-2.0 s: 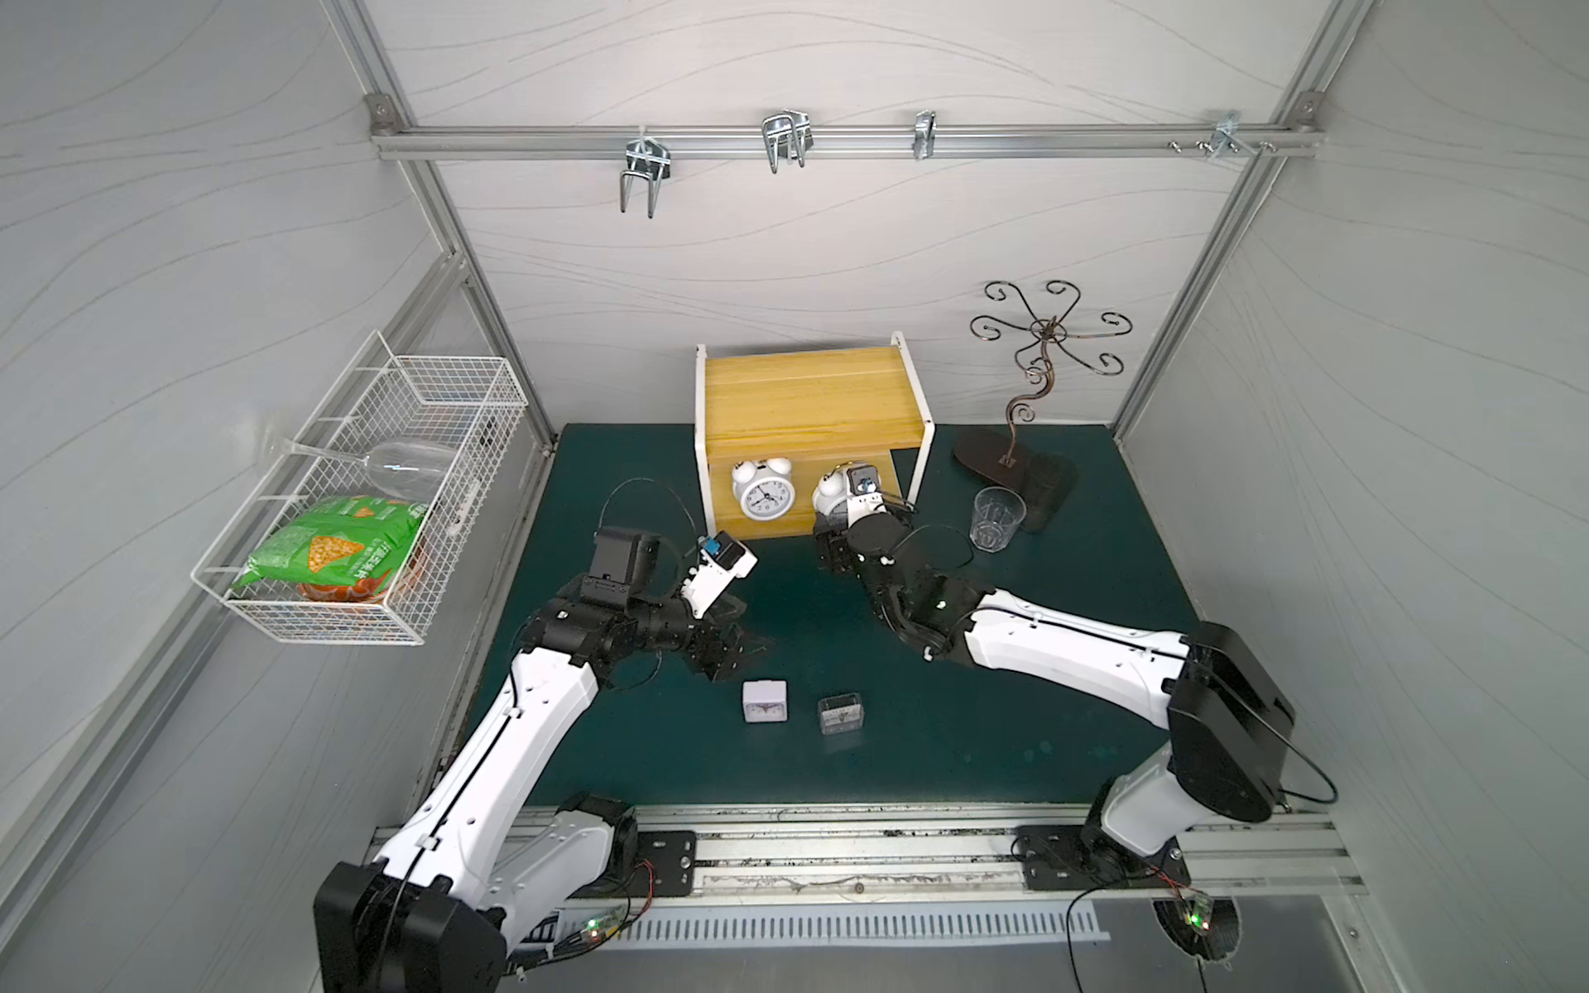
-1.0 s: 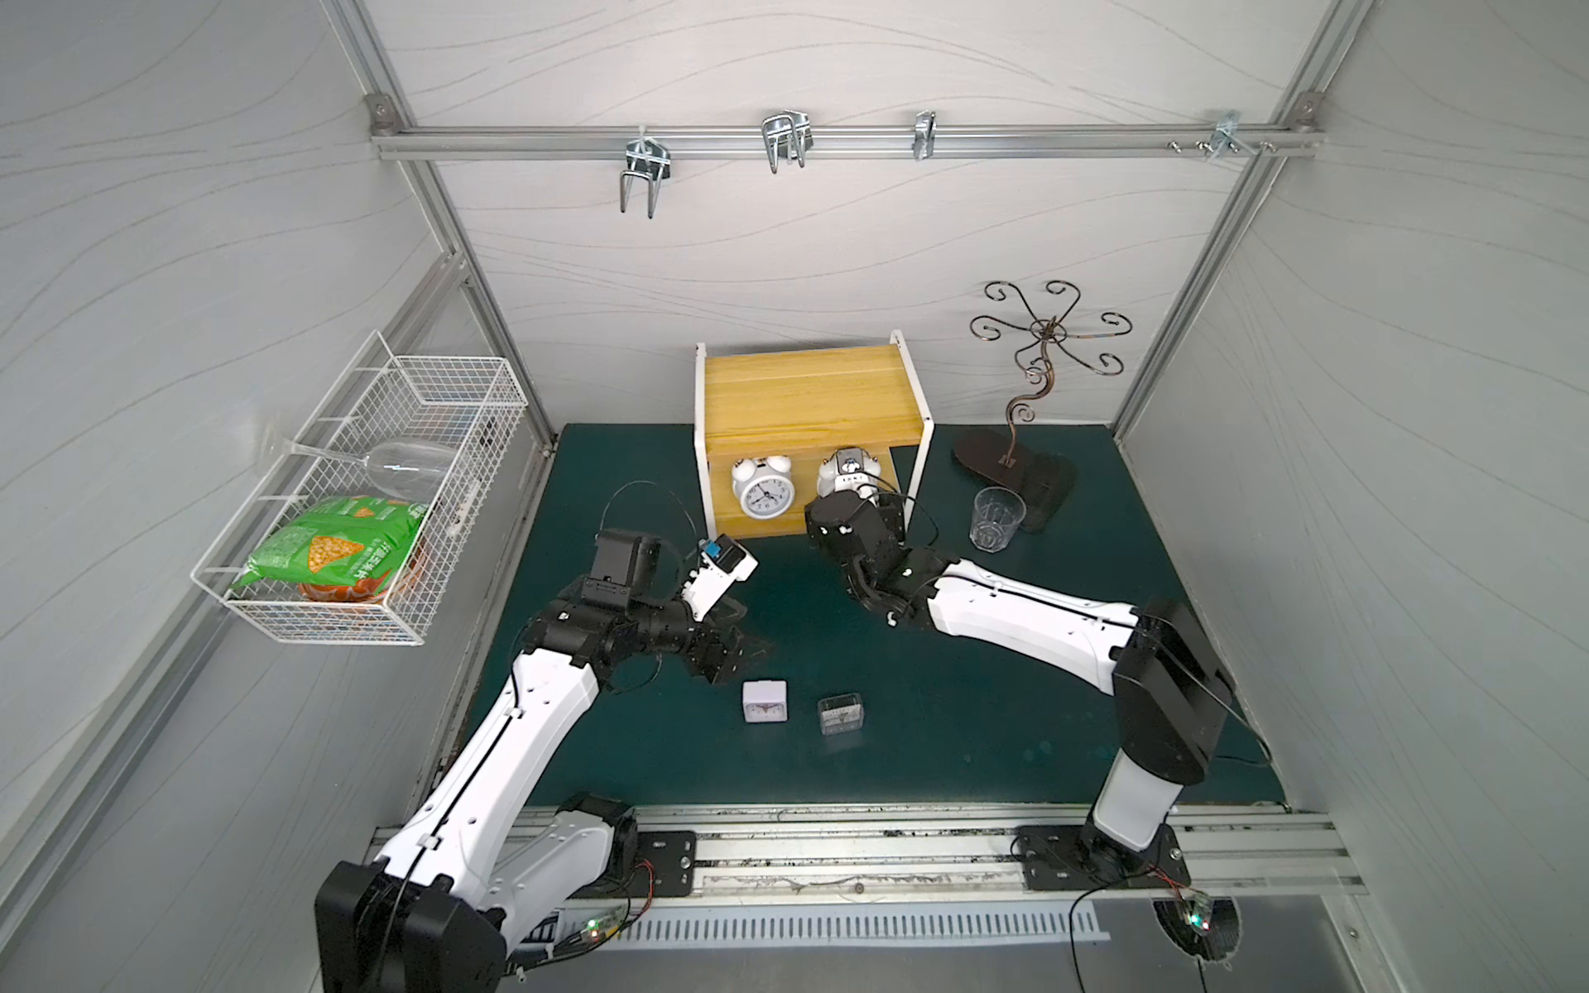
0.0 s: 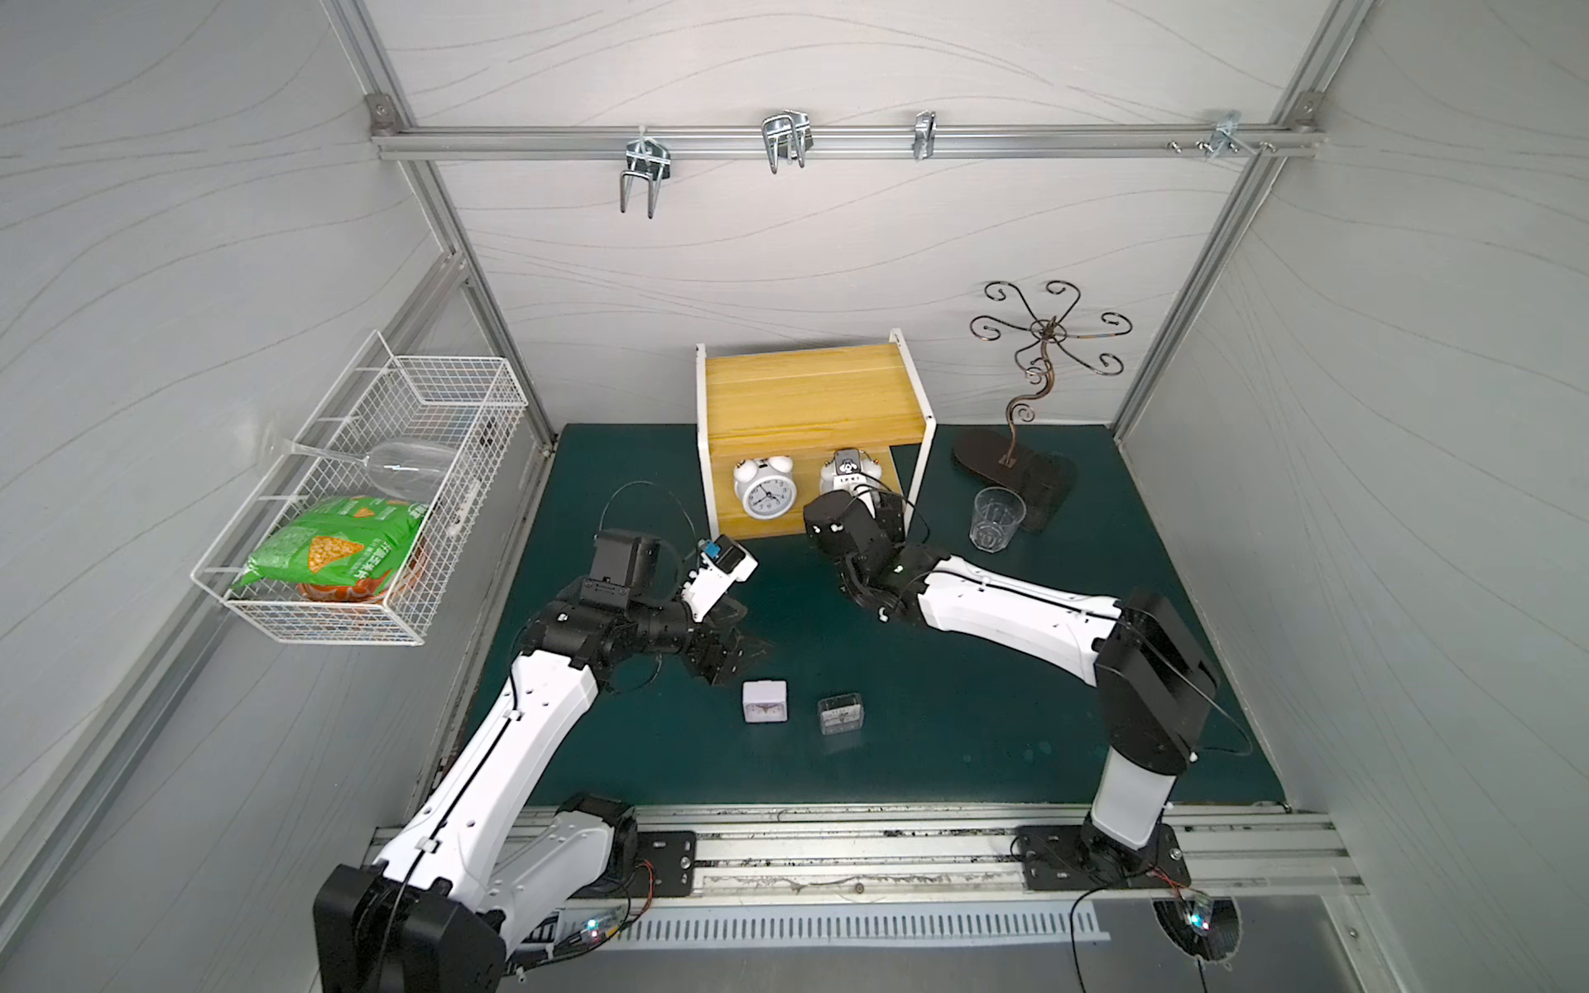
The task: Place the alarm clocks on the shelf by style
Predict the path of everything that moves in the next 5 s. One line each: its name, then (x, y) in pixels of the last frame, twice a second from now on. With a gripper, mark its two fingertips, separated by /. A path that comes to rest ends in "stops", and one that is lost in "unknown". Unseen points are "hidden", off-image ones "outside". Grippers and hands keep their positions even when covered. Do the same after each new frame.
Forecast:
right gripper: (822, 496)/(876, 494) (816, 496)/(883, 494) (817, 506)/(886, 504) (833, 579)/(899, 574) (828, 644)/(891, 640) (817, 708)/(879, 705) (812, 717)/(871, 715) (812, 717)/(867, 715) (816, 715)/(863, 713) stops

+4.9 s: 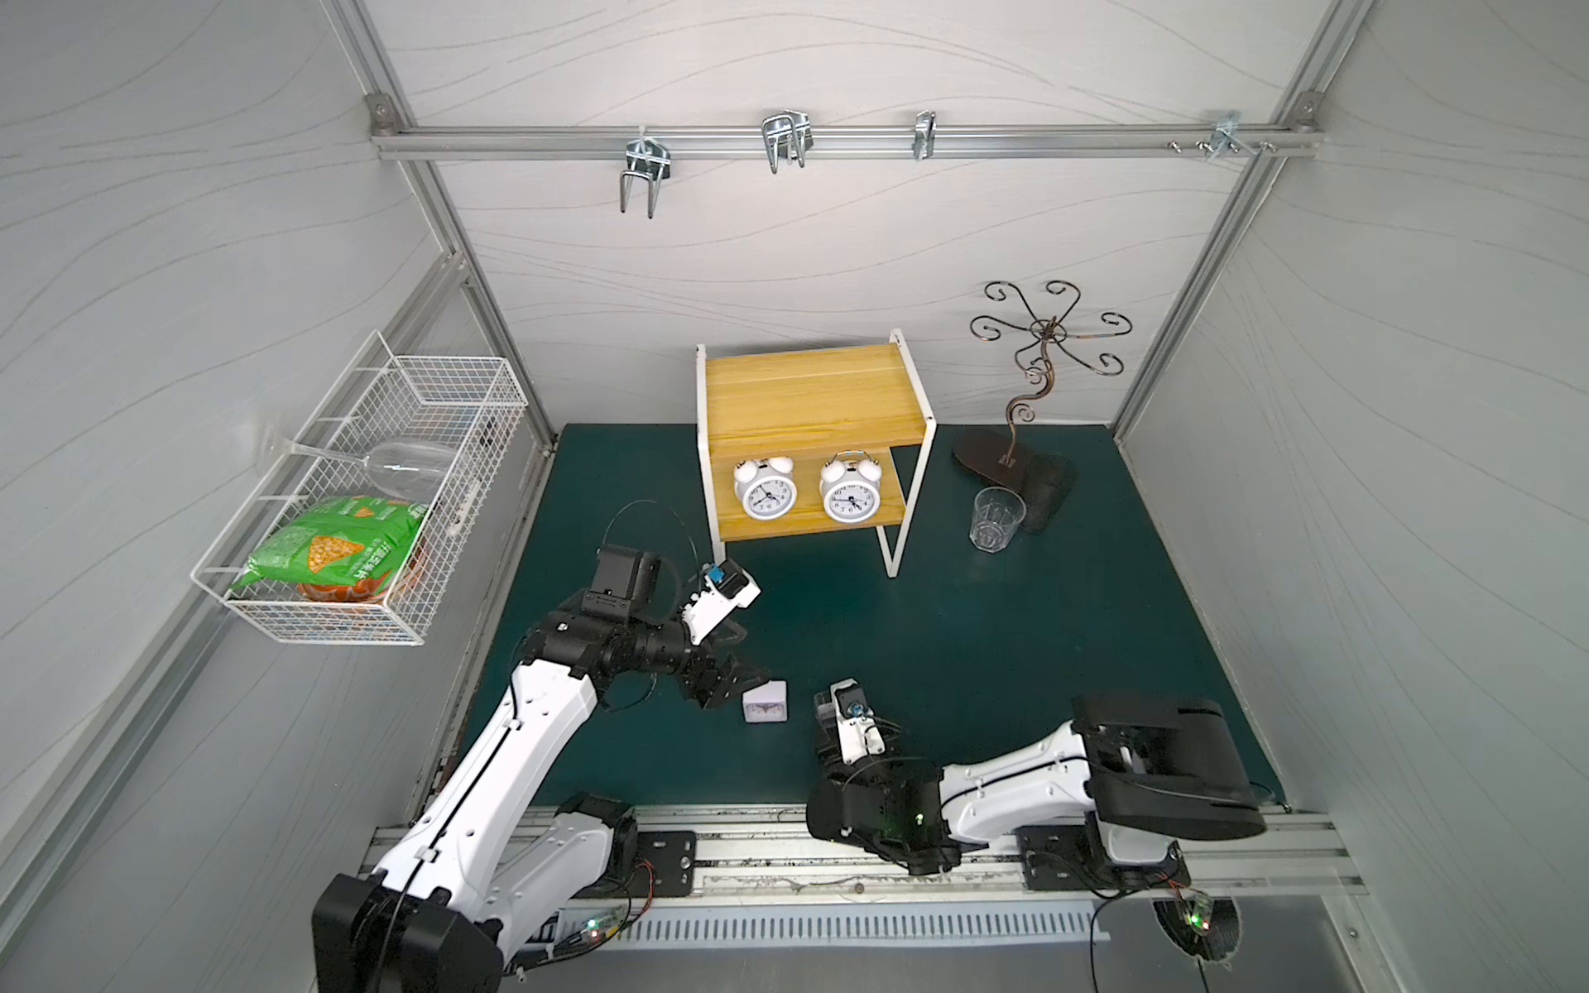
small gray rectangular alarm clock: (837, 705) (842, 675) (839, 598) (822, 511) (797, 457) hidden hidden hidden hidden (777, 407) (777, 407)
right gripper: (817, 710)/(862, 708) (822, 683)/(866, 680) (819, 609)/(864, 606) (802, 524)/(847, 519) (772, 463)/(817, 458) (760, 434)/(806, 429) (753, 416)/(799, 411) (754, 415)/(800, 410) (751, 417)/(803, 412) (745, 429)/(808, 423) (771, 473)/(838, 465)

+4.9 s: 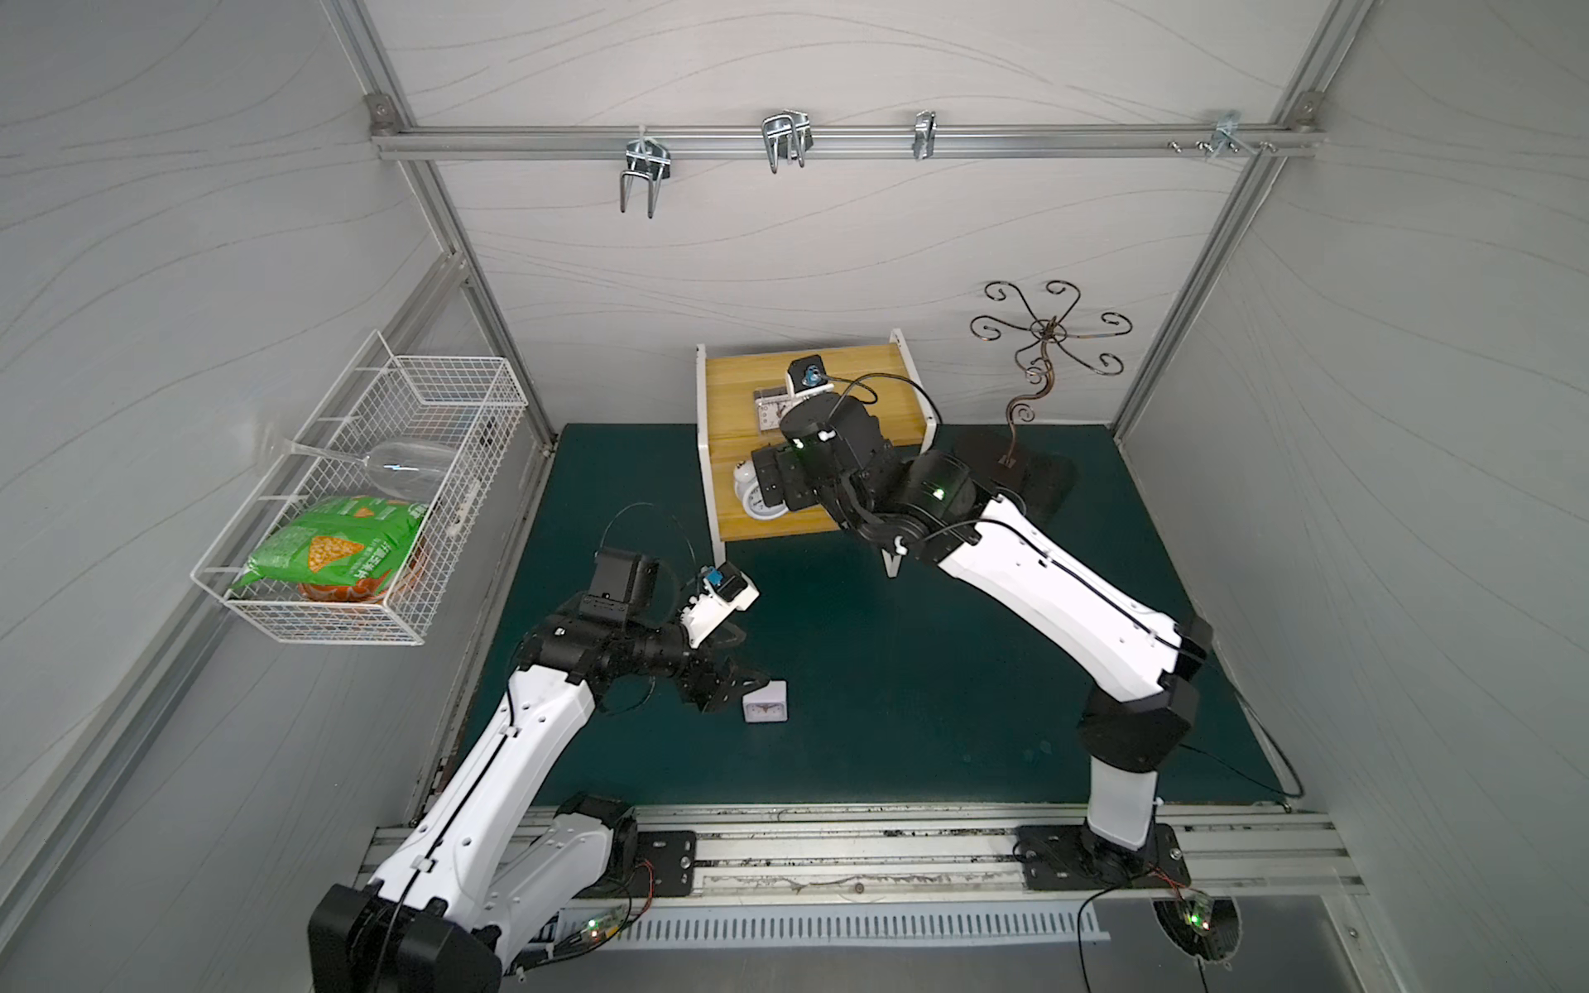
white square alarm clock: (765, 700) (765, 700) (765, 700) (765, 700) (765, 700) (763, 700) (760, 700) (757, 700) (770, 693) (799, 660) (829, 614)
left gripper: (750, 638)/(770, 678) (747, 643)/(767, 685) (735, 640)/(755, 680) (725, 634)/(747, 672) stops
right gripper: (760, 449)/(827, 442) (814, 566)/(884, 559) (807, 665)/(869, 655) (771, 694)/(834, 688) (735, 722)/(799, 721) (730, 716)/(792, 716) (735, 708)/(787, 708) (735, 708)/(780, 708) (747, 700)/(792, 700) (777, 669)/(821, 666) (807, 624)/(852, 619)

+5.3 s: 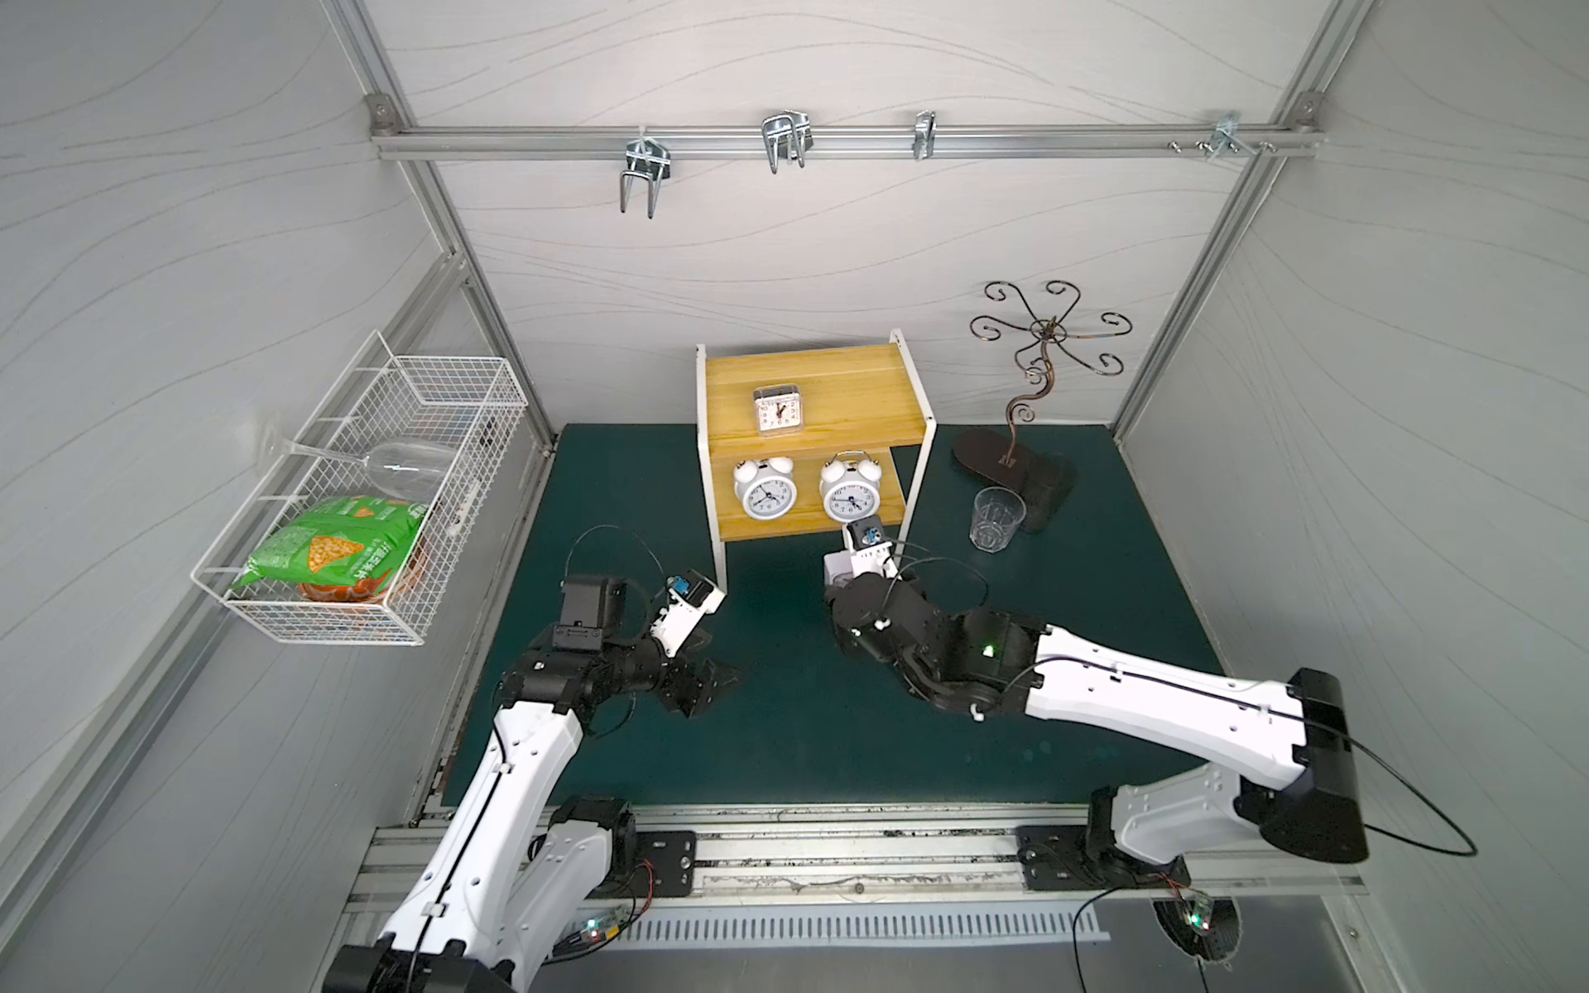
white square alarm clock: (847, 573) (869, 489) (871, 434) (862, 397) stops
left gripper: (715, 636)/(740, 675) (723, 640)/(747, 680) (725, 643)/(750, 683) (725, 643)/(750, 683) (725, 643)/(750, 683) (725, 643)/(750, 683) (725, 643)/(750, 683) (725, 643)/(750, 680) (716, 629)/(746, 662) (695, 618)/(731, 639) (664, 608)/(706, 615)
right gripper: (827, 583)/(871, 578) (844, 501)/(891, 494) (849, 447)/(896, 439) (839, 407)/(886, 400) (838, 399)/(885, 394) (839, 397)/(886, 392) (832, 397)/(896, 392) (839, 405)/(904, 397) (939, 472)/(1005, 468) (987, 529)/(1050, 528) (988, 572)/(1045, 572)

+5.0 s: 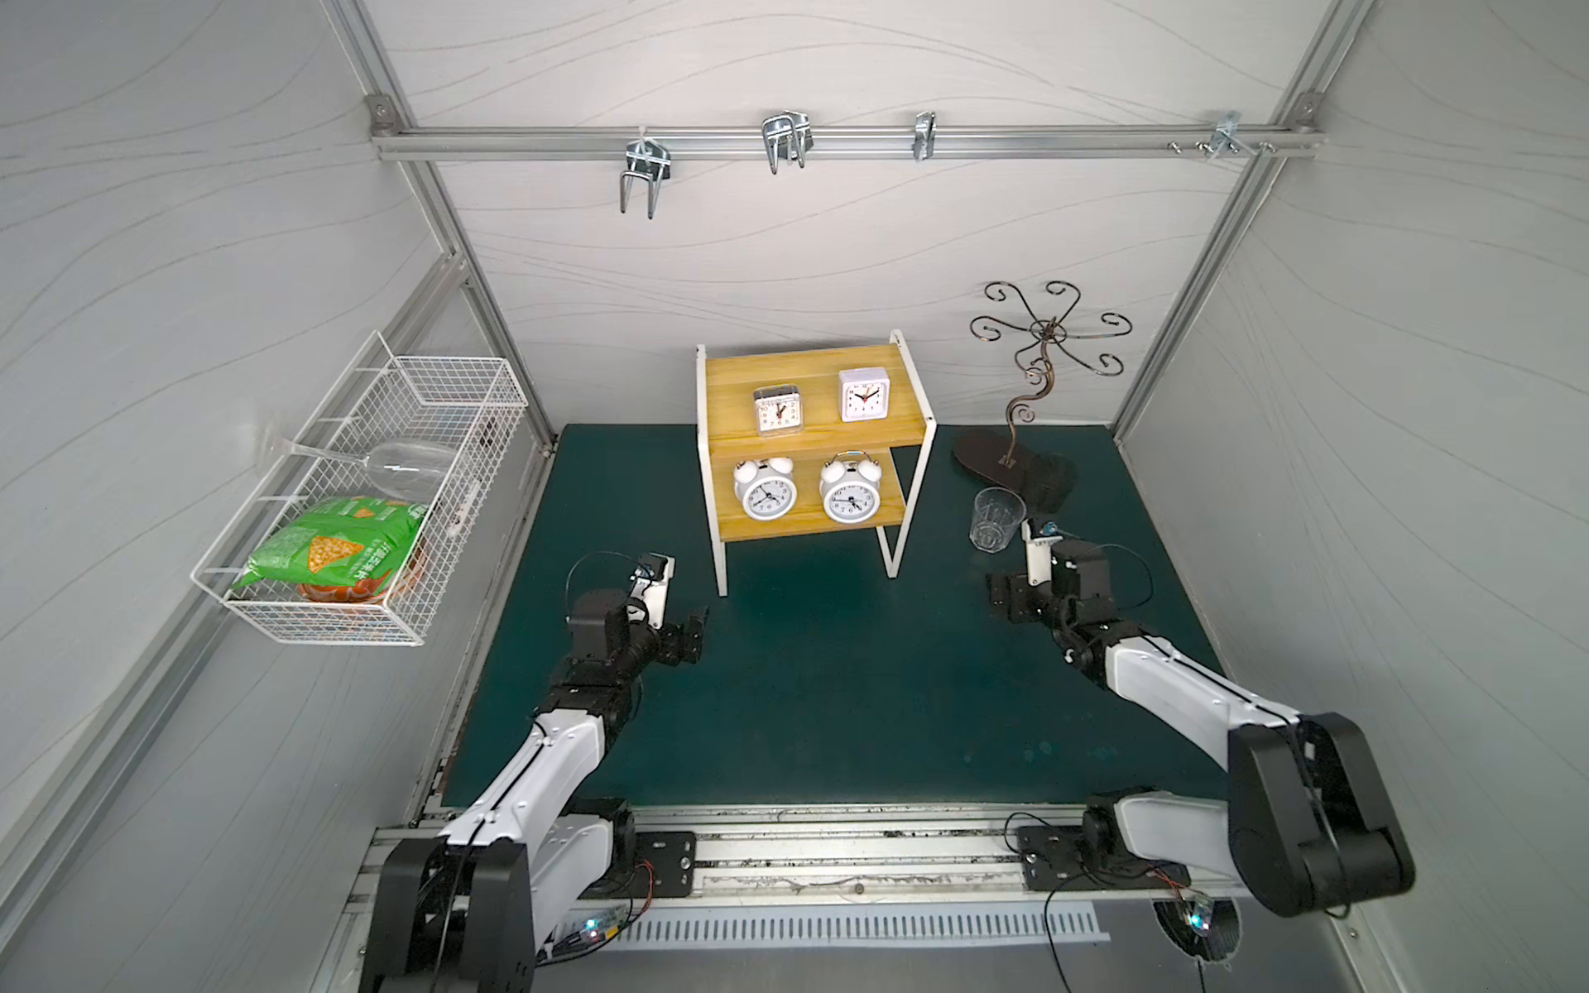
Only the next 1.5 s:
left gripper: (665, 608)/(708, 616) (647, 602)/(693, 606) (640, 594)/(687, 594) (638, 591)/(685, 591)

